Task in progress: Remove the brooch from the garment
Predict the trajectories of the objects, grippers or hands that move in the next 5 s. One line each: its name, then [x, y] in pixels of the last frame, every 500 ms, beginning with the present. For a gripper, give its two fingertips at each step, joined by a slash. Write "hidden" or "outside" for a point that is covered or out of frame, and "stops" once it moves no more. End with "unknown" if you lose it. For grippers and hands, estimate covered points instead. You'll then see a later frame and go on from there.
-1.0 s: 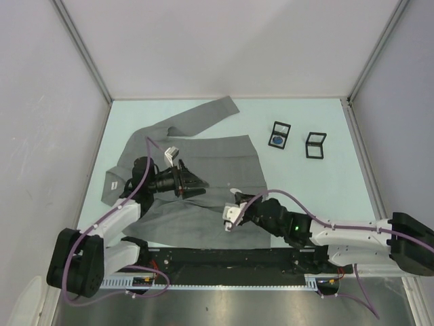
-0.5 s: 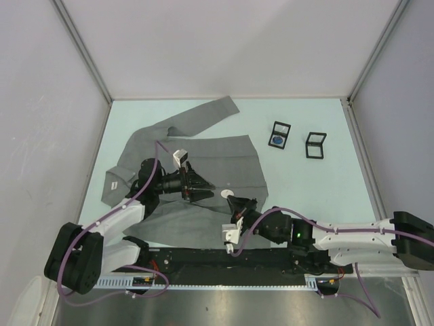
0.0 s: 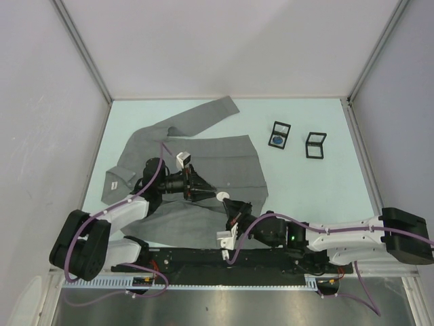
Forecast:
robot's right gripper: [223, 200]/[223, 200] [221, 200]/[221, 200] [220, 200]/[220, 200] [228, 210]/[241, 192] [228, 181]/[240, 183] [221, 185]/[226, 187] [219, 187]/[223, 188] [220, 189]/[221, 189] [218, 189]/[220, 190] [214, 189]/[218, 189] [224, 188]/[230, 188]

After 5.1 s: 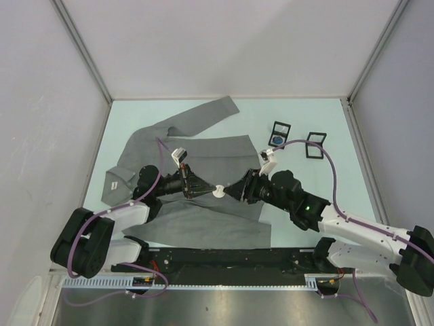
robot's left gripper: [216, 187]/[216, 187] [216, 187]/[216, 187] [213, 187]/[214, 182] [200, 178]/[208, 176] [198, 180]/[207, 179] stops
robot's right gripper: [225, 189]/[230, 189] [222, 191]/[224, 191] [229, 188]/[229, 188] [280, 163]/[280, 163] [318, 155]/[318, 155] [320, 146]/[320, 146] [318, 146]/[318, 146] [318, 148]/[318, 148] [318, 147]/[318, 147] [308, 147]/[312, 146] [266, 148]/[273, 147]

